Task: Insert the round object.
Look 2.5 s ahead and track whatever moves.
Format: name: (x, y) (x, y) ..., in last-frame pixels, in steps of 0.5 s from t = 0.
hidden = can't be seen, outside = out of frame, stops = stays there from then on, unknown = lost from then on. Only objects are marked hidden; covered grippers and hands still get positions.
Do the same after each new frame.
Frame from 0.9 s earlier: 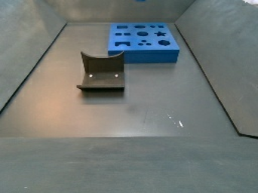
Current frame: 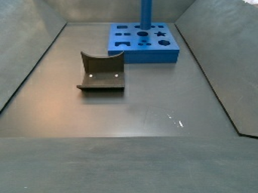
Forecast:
blue cylindrical peg: (146, 11) (144, 14) (144, 15) (144, 16) (143, 17) (143, 21)

